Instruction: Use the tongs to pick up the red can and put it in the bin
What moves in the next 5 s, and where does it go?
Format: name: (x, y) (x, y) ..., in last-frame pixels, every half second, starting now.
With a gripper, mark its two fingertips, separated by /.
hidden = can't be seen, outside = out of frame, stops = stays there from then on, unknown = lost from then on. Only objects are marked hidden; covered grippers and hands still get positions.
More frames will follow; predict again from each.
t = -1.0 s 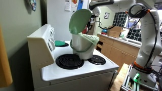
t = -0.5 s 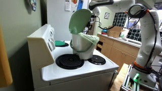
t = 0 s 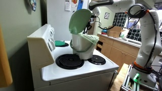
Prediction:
metal tongs: (86, 29) (87, 30) (88, 30) (89, 33) (91, 35) hidden hidden hidden hidden hidden hidden
gripper: (86, 33)/(85, 33) (88, 31)/(86, 31) (90, 32)/(88, 32) (91, 33)/(90, 33) (95, 38)/(93, 38) (92, 42)/(90, 42) (88, 44)/(86, 44) (88, 46)/(86, 46) (88, 46)/(85, 46) (89, 43)/(83, 42) (89, 44)/(83, 43)

